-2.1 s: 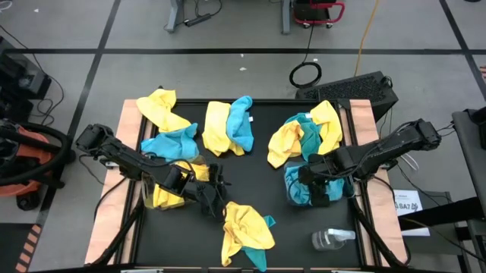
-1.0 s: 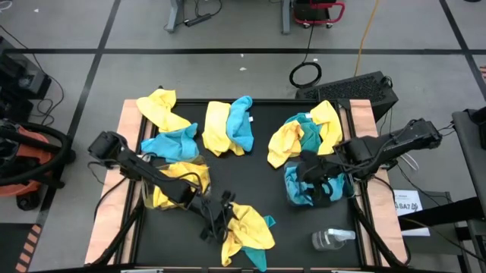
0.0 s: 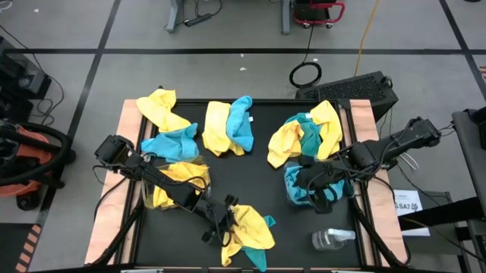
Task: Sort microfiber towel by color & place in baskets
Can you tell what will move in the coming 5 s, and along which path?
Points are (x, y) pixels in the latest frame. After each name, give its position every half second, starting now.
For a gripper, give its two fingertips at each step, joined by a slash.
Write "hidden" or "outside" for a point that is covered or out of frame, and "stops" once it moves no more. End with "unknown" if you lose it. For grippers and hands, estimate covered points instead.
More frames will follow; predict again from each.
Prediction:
yellow towel: (245, 231) (237, 216) (230, 200) (220, 185) (202, 173) (194, 172) (192, 179) stops
robot's left gripper: (238, 228)/(234, 233) (240, 225)/(239, 226) (232, 201)/(232, 201) (212, 167)/(212, 167) (190, 146)/(190, 146) (175, 155)/(175, 155) (176, 170)/(176, 171) (184, 182)/(184, 183) (192, 186)/(192, 186) (193, 180)/(191, 185) (196, 176)/(193, 188)
robot's right gripper: (298, 200)/(294, 188) (296, 201)/(293, 188) (295, 198)/(292, 185) (295, 198)/(291, 185) (295, 198)/(292, 185) (295, 198)/(291, 185) (294, 196)/(291, 183) (294, 196)/(290, 183) (293, 197)/(289, 183) (281, 207)/(277, 194) (270, 225)/(264, 213)

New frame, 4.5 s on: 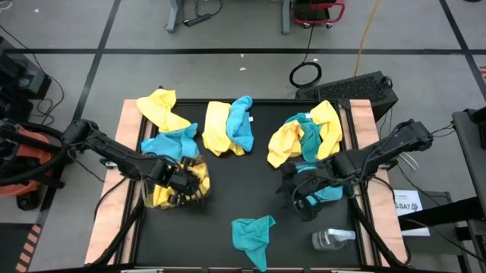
teal towel: (254, 239) (254, 239) (254, 239) (254, 239) (252, 239) (252, 239) (253, 223) (277, 191) (314, 180) (326, 182) (327, 183)
robot's left gripper: (193, 180)/(191, 185) (196, 176)/(193, 188) (203, 178)/(199, 192) (203, 177)/(199, 191) (204, 177)/(201, 192) (204, 178)/(201, 193) (210, 177)/(207, 192) (219, 177)/(214, 193) (220, 176)/(216, 192) (223, 179)/(219, 194) (225, 180)/(220, 194)
robot's right gripper: (281, 207)/(277, 194) (270, 225)/(264, 213) (263, 233)/(256, 222) (260, 241)/(250, 226) (256, 241)/(246, 227) (252, 234)/(251, 233) (253, 218)/(253, 217) (282, 185)/(282, 184) (325, 168)/(325, 167) (330, 175)/(330, 175) (326, 183)/(327, 182)

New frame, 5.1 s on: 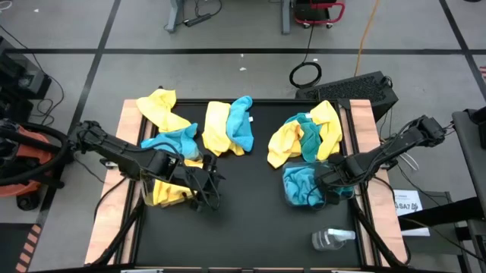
blue towel: (240, 124) (240, 124) (240, 124) (240, 124) (240, 124) (240, 124) (240, 124) (240, 123) (243, 123) (248, 124) (251, 128)
robot's left gripper: (226, 180)/(221, 195) (225, 180)/(221, 195) (227, 179)/(222, 194) (227, 179)/(222, 194) (228, 171)/(225, 186) (235, 144)/(234, 157) (235, 129)/(234, 141) (232, 127)/(231, 136) (236, 130)/(236, 131) (242, 125)/(242, 125) (244, 122)/(244, 122)
robot's right gripper: (326, 184)/(326, 182) (324, 188)/(325, 183) (321, 185)/(322, 176) (319, 184)/(319, 174) (309, 185)/(309, 175) (294, 188)/(293, 177) (286, 194)/(283, 184) (279, 198)/(277, 187) (276, 199)/(274, 188) (277, 195)/(275, 184) (274, 181)/(274, 171)

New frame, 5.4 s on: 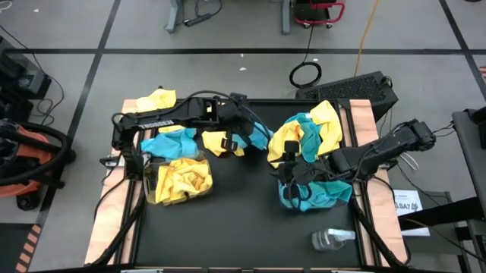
blue towel: (253, 136) (249, 146) (249, 156) (248, 161) (253, 162) (270, 162) (282, 173) (294, 183) (300, 190) stops
robot's left gripper: (246, 122)/(246, 122) (245, 133)/(245, 134) (246, 147)/(246, 147) (245, 152)/(245, 153) (238, 158)/(236, 163) (252, 165)/(250, 170) (246, 162)/(243, 168) (242, 162)/(239, 168) (234, 164)/(232, 169) (233, 165)/(231, 171) (231, 167)/(229, 172)
robot's right gripper: (270, 173)/(271, 162) (265, 159)/(267, 145) (249, 165)/(250, 146) (243, 164)/(243, 155) (252, 156)/(252, 156) (272, 160)/(272, 160) (300, 169)/(300, 169) (310, 178)/(310, 178) (303, 186)/(303, 186) (300, 191)/(300, 190) (300, 193)/(300, 189)

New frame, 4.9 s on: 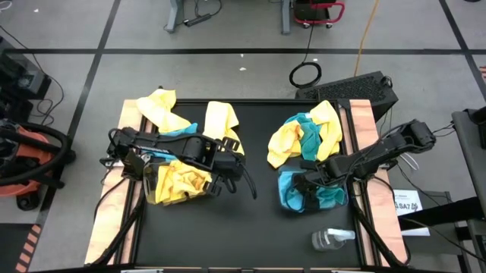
teal towel: (323, 189) (328, 191) (328, 192) (328, 192) (328, 192) (329, 193) (330, 193) stops
blue towel: (299, 190) (301, 195) (303, 195) (303, 195) (301, 194) (302, 194) (304, 194) (307, 195) stops
robot's left gripper: (232, 167)/(230, 172) (231, 165)/(229, 171) (232, 159)/(230, 165) (234, 153)/(232, 159) (236, 153)/(234, 158) (236, 153)/(234, 158) (235, 153)/(233, 159) (235, 153)/(233, 159) (235, 150)/(233, 155) (228, 144)/(226, 149) (226, 124)/(226, 137)
robot's right gripper: (300, 192)/(300, 190) (304, 196)/(302, 186) (311, 197)/(308, 184) (313, 195)/(307, 181) (303, 197)/(299, 186) (301, 201)/(301, 200) (302, 202)/(302, 200) (309, 200)/(308, 193) (315, 197)/(312, 188) (317, 191)/(313, 182) (312, 193)/(308, 183)

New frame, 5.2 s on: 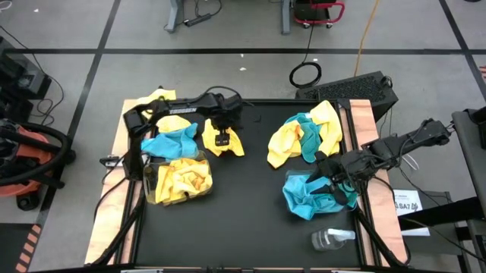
yellow towel: (221, 131) (220, 135) (221, 139) (224, 142) (218, 142) (196, 143) (181, 149) (174, 158) (179, 165) (184, 173) (186, 175)
robot's left gripper: (224, 127)/(225, 139) (222, 133)/(222, 142) (221, 144)/(221, 145) (228, 136)/(228, 136) (210, 127)/(210, 127) (185, 131)/(184, 131) (163, 142)/(163, 142) (162, 144)/(162, 145) (179, 160)/(179, 160) (181, 173)/(181, 173) (183, 179)/(183, 180)

